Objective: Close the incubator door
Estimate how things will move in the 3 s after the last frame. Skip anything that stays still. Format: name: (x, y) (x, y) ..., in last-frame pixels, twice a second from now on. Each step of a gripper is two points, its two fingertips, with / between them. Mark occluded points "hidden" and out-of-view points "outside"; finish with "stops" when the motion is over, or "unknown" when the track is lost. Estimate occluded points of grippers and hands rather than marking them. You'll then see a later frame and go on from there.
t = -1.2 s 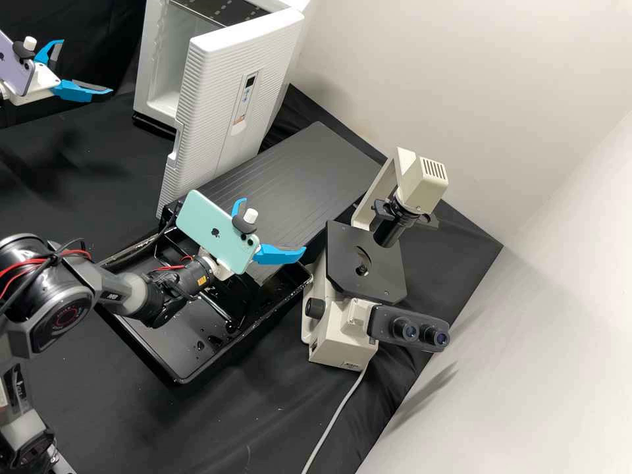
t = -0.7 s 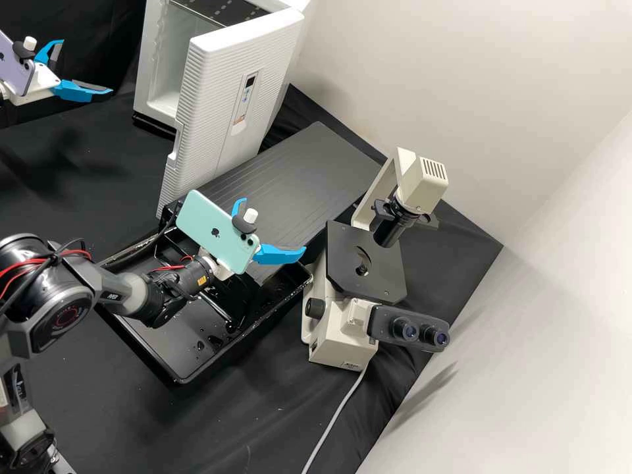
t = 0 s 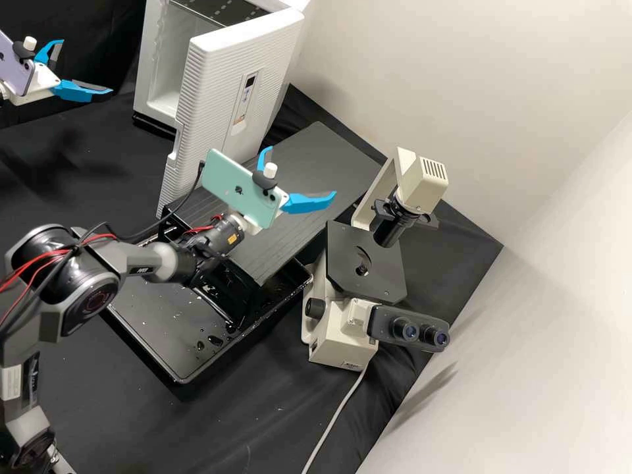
white ribbed incubator door: (228, 105) (228, 103) (228, 102) (220, 91) (210, 77) (208, 70) (209, 69)
right gripper: (273, 147)/(336, 193) (275, 107)/(343, 142) (277, 66)/(350, 92) (237, 45)/(314, 56) (185, 28)/(268, 23) (161, 27)/(245, 15) (179, 32)/(263, 36)

